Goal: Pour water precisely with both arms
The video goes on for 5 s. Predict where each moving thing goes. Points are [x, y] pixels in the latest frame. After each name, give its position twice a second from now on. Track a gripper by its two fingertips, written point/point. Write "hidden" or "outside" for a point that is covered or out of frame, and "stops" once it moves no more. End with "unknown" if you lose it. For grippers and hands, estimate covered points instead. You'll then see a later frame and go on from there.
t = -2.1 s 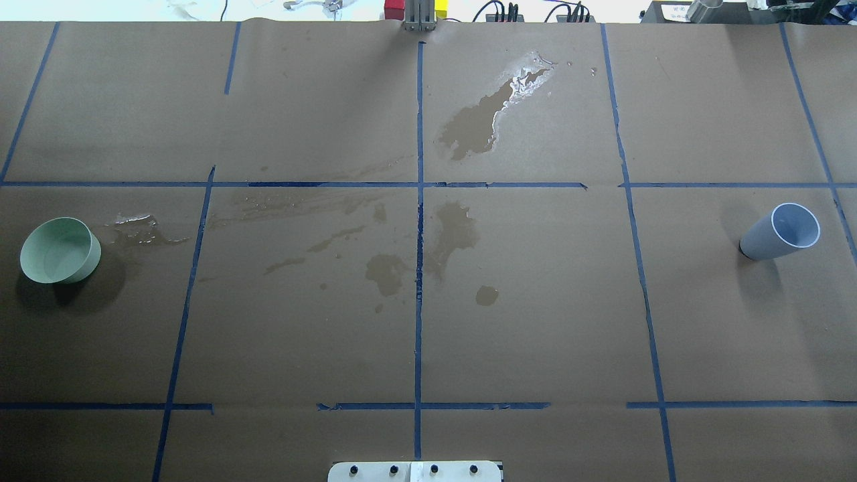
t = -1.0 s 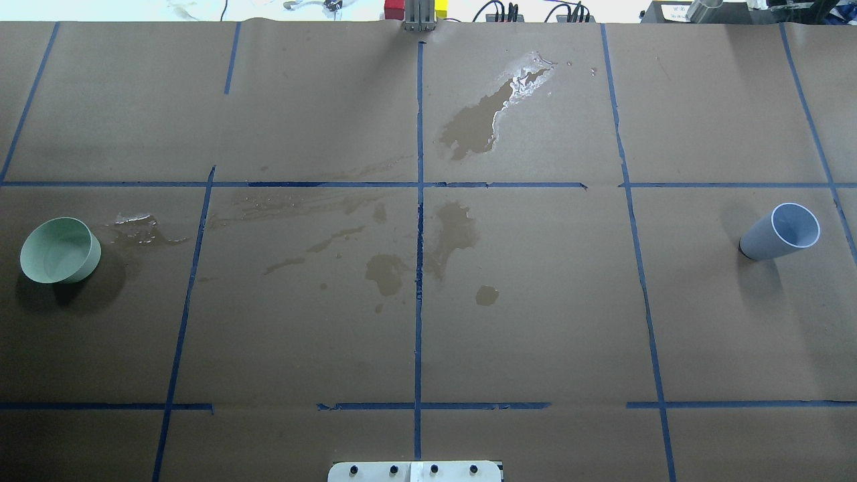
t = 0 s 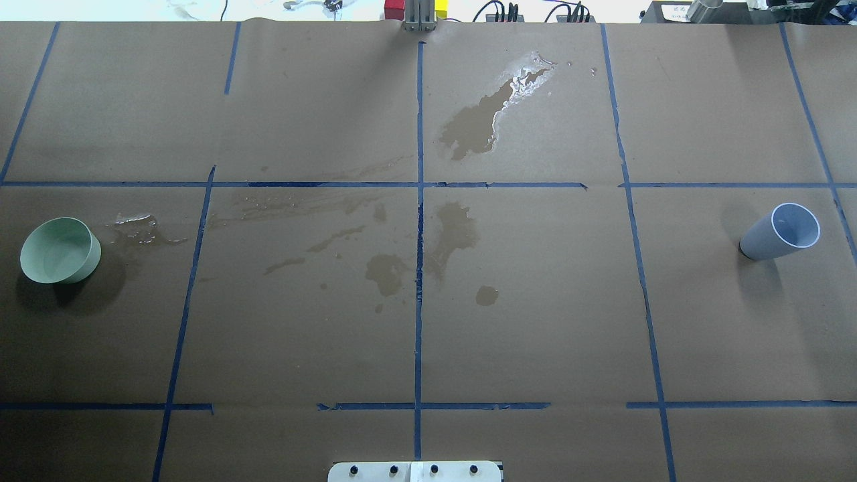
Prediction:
mint green bowl: [60, 250] [60, 250] [60, 250] [60, 250] [60, 254] [74, 246] [138, 237] [241, 242] [342, 248] [409, 256] [420, 265]
robot's left gripper: outside outside outside/[33, 246] [3, 260]/[41, 257] [18, 263]/[37, 262] [39, 255]/[41, 255] [93, 235]/[94, 235] [207, 246]/[208, 246] [310, 252]/[311, 252] [374, 259]/[375, 259] [386, 269]/[388, 268]

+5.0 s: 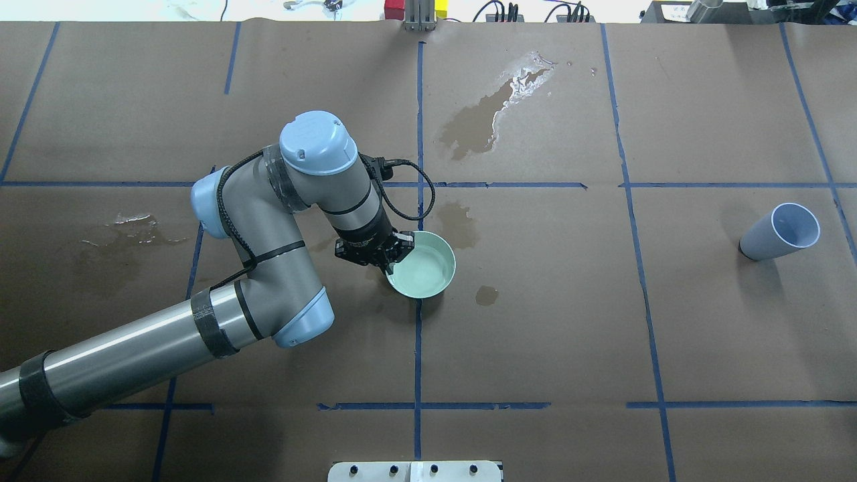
robot's left gripper: [386, 269]/[388, 268] [375, 262]/[405, 259] [330, 239]/[381, 230] [260, 218]/[311, 206] [187, 204]/[239, 187] [145, 196]/[197, 178] [125, 192]/[178, 175] [118, 192]/[172, 176] stops
robot's right gripper: outside outside outside outside [777, 277]/[819, 265] [770, 280]/[817, 271] [772, 271]/[821, 265] [764, 271]/[817, 264] [767, 266]/[820, 264] [771, 258]/[825, 257] [772, 254]/[825, 254]

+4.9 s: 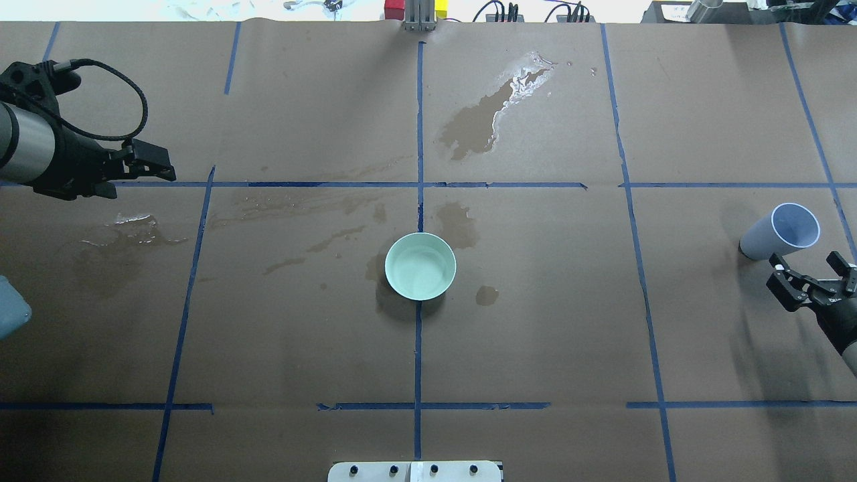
robot's right gripper: [772, 256]/[826, 255] [769, 251]/[822, 251] [764, 251]/[817, 251] [757, 253]/[809, 252] [753, 253]/[805, 252] [757, 249]/[809, 249] [751, 242]/[802, 243] [754, 237]/[805, 238] [749, 230]/[800, 231] [744, 226]/[794, 228] [743, 219]/[785, 219]

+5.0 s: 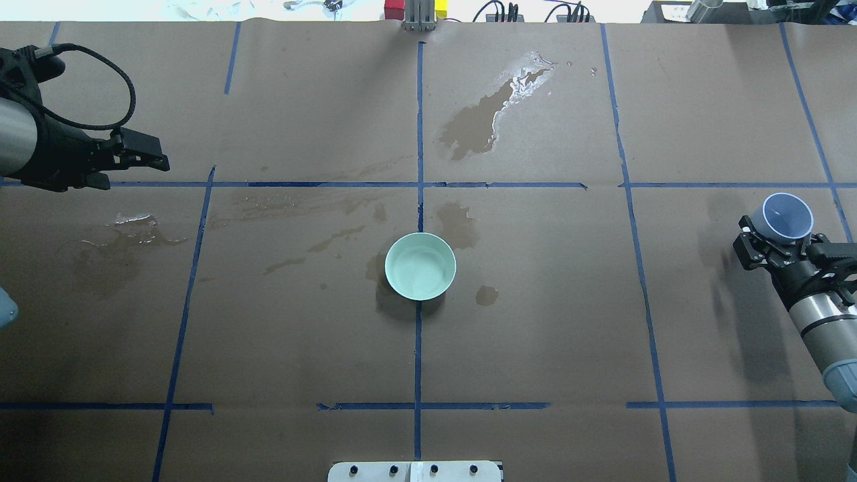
tall blue cup: [774, 224] [739, 204] [678, 190] [592, 201] [522, 228] [492, 244] [480, 248] stops
robot's right gripper: [743, 218]/[785, 219] [715, 199]/[758, 195] [643, 182]/[687, 175] [556, 194]/[601, 183] [495, 230]/[539, 216] [469, 246]/[509, 226] [460, 252]/[496, 229] [459, 252]/[488, 226] [462, 252]/[487, 224] stops

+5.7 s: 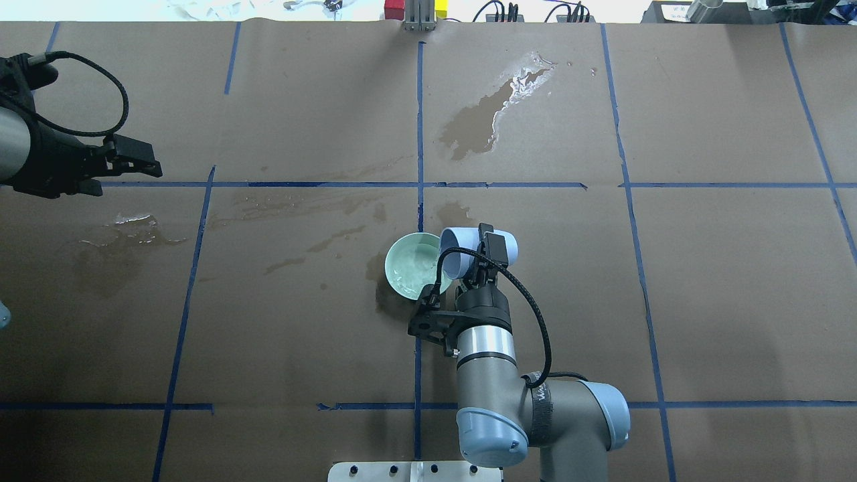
tall blue cup: [478, 250] [478, 251] [473, 250] [466, 245] [467, 235] [499, 224] [559, 222] [619, 223] [684, 228] [748, 229] [761, 225]
robot's right gripper: [467, 254]/[483, 224] [468, 254]/[483, 225] [464, 253]/[479, 223] [452, 248]/[478, 221] [444, 236]/[485, 216] [478, 224]/[526, 210] [540, 213]/[591, 207] [589, 219]/[638, 218] [656, 230]/[702, 229] [714, 224]/[758, 225] [733, 220]/[776, 221]

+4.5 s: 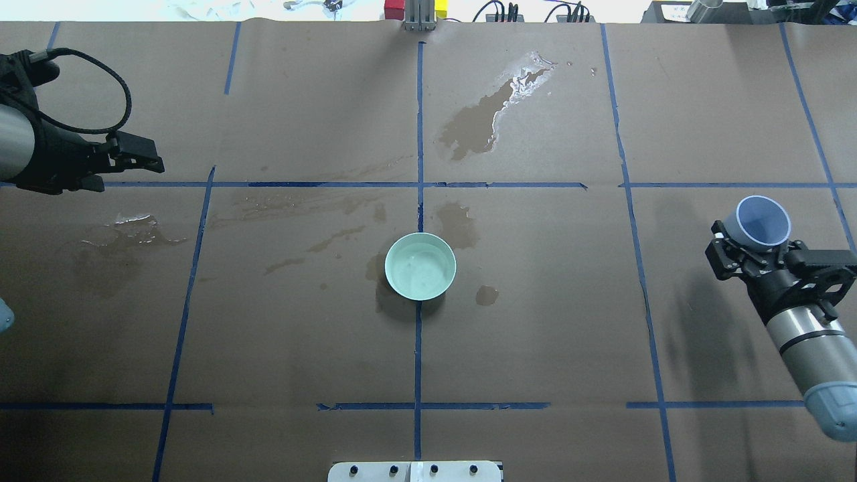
tall blue cup: [749, 229] [761, 225] [760, 227] [760, 224] [759, 220] [759, 217] [765, 220] stops
robot's right gripper: [714, 224]/[759, 224] [733, 220]/[775, 221] [731, 223]/[774, 223] [740, 222]/[782, 222] [741, 214]/[782, 216] [731, 211]/[771, 214] [733, 214]/[780, 217] [738, 214]/[786, 218] [751, 219]/[801, 222] [752, 226]/[801, 228] [760, 229]/[811, 229]

